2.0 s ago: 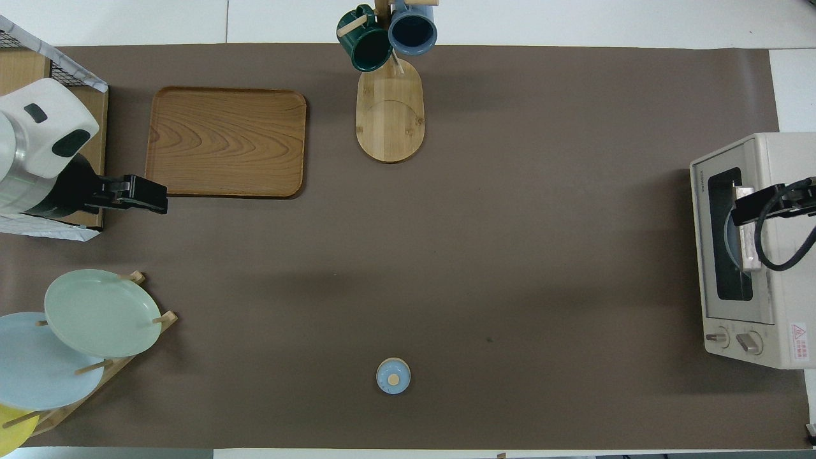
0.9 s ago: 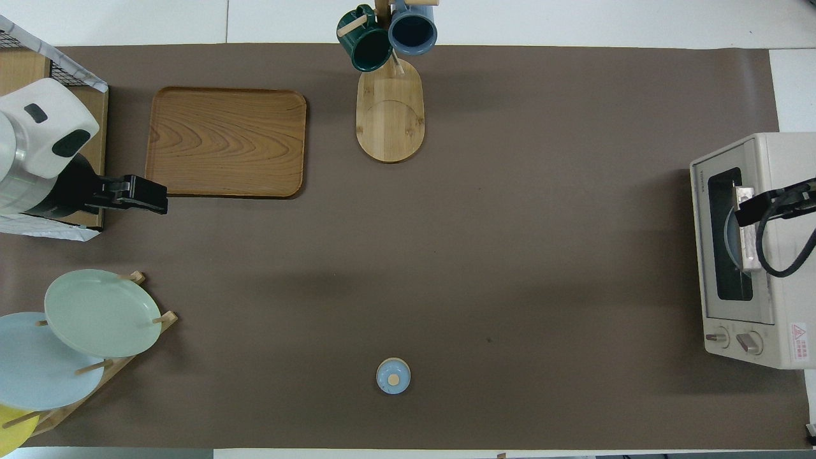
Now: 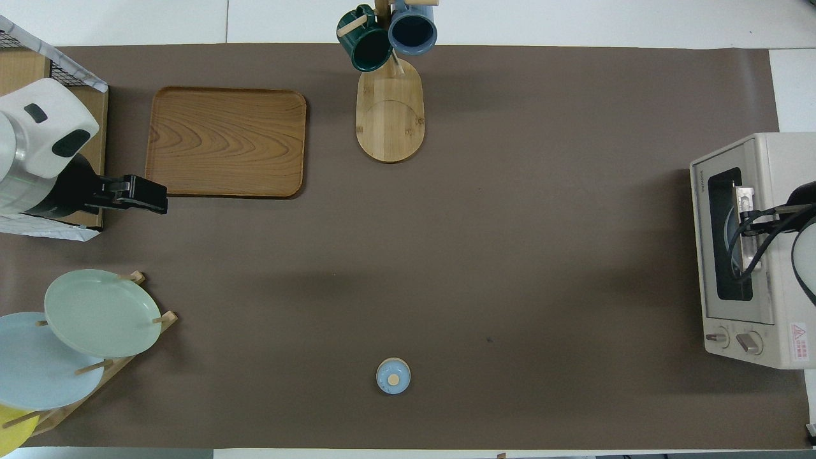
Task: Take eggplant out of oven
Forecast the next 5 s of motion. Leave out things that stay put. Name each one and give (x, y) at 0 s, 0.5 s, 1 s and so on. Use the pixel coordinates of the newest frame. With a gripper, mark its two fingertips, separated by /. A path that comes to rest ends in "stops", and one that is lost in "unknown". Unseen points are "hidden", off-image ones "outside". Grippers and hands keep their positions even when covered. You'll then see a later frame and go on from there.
toaster oven door: (732, 233) (729, 233) (699, 236) (670, 238) (661, 240) stops
robot's right gripper: (745, 229)/(745, 229) (735, 230)/(735, 230) (669, 229)/(669, 229) (623, 225)/(623, 225) (605, 218)/(605, 219) (619, 207)/(609, 208) (669, 230)/(650, 231) (675, 236)/(657, 238) (679, 235)/(660, 237) (671, 238)/(669, 238) (605, 221)/(603, 222)

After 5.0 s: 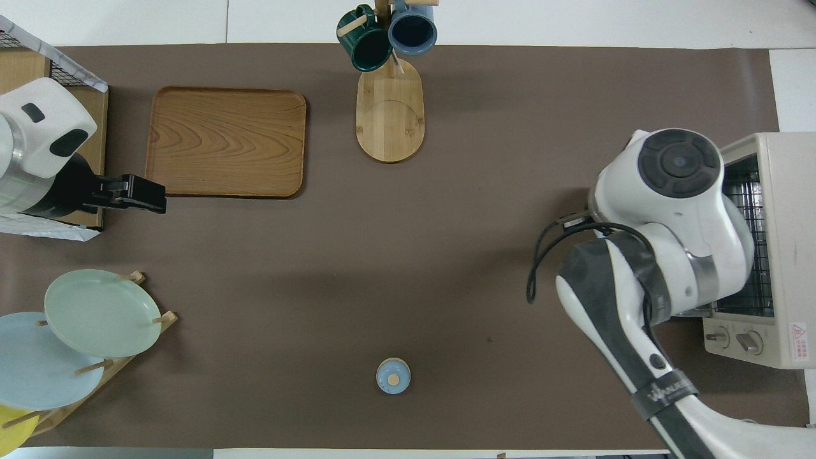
toaster oven door: (660, 240) (660, 240) (660, 240) (660, 240) (660, 240) (660, 240) (661, 240) (672, 238) (717, 234) (732, 233) (732, 233)
light blue plate: hidden (462, 238) (428, 248) stops
dark purple eggplant: hidden (481, 235) (446, 246) stops
robot's left gripper: (157, 204)/(92, 205) (157, 204)/(92, 205) (158, 204)/(93, 205) (164, 203)/(99, 204) (253, 209)/(192, 210) (383, 232)/(329, 234) (452, 237)/(405, 239) (461, 230)/(416, 232) (460, 234)/(416, 236) (456, 236)/(420, 237) (447, 237)/(427, 238)
robot's right gripper: (591, 222)/(590, 222) (424, 237)/(422, 237) (383, 247)/(378, 247) (447, 214)/(427, 216) (543, 222)/(542, 222) (596, 238)/(596, 238) (610, 241)/(609, 241) (631, 237)/(630, 237) (745, 233)/(744, 233) (767, 215)/(741, 222) (791, 208)/(725, 216)

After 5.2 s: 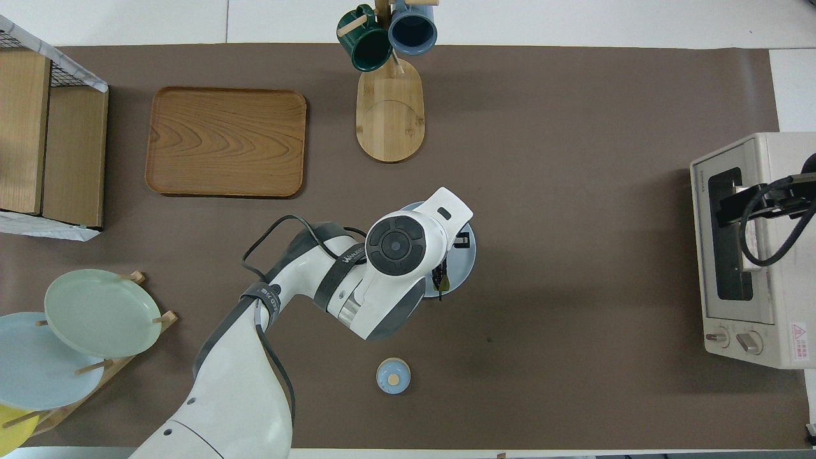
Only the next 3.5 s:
dark purple eggplant: (439, 246) (347, 206) (241, 151) (218, 128) (237, 130) (260, 134) (286, 135) (282, 136)
robot's left gripper: (445, 237)/(425, 238) (365, 200)/(343, 203) (220, 141)/(198, 143) (227, 120)/(208, 122) (237, 115)/(197, 117) (200, 109)/(149, 111) (123, 167)/(55, 168) (132, 213)/(65, 215)

